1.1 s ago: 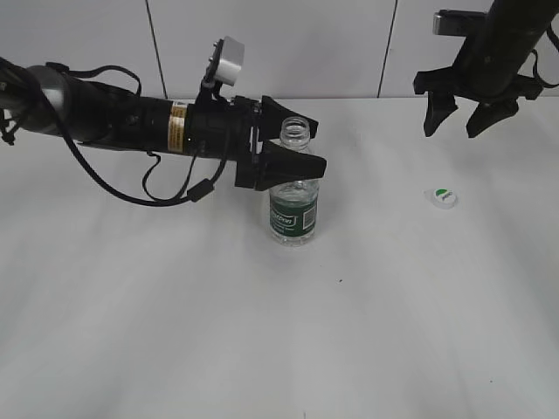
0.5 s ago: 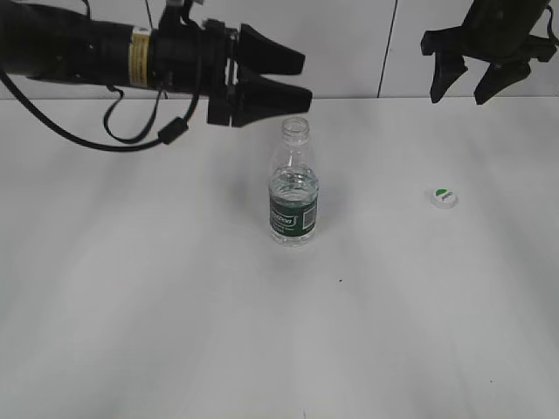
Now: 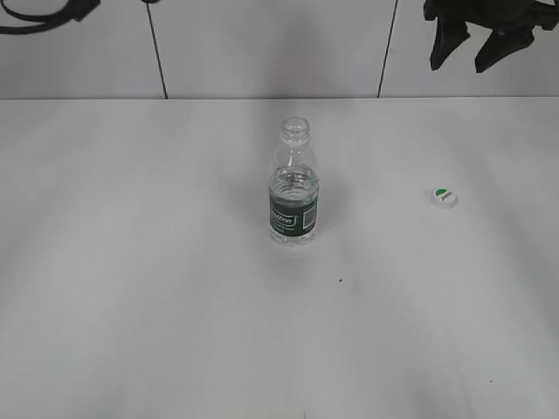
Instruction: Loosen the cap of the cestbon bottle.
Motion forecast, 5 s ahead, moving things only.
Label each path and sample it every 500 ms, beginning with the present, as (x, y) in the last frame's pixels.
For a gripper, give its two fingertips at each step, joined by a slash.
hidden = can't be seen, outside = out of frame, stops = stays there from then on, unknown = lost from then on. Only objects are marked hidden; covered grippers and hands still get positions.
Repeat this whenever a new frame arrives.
robot's left gripper: outside outside (6, 48)/(50, 55) outside/(16, 116) (4, 113)/(50, 110) outside/(37, 116) outside/(13, 87) outside outside stops
robot's right gripper: (437, 69)/(475, 70) (433, 63)/(471, 65) (440, 42)/(480, 44) (440, 42)/(479, 44) (440, 42)/(479, 43) (473, 8)/(517, 11) outside outside outside stops

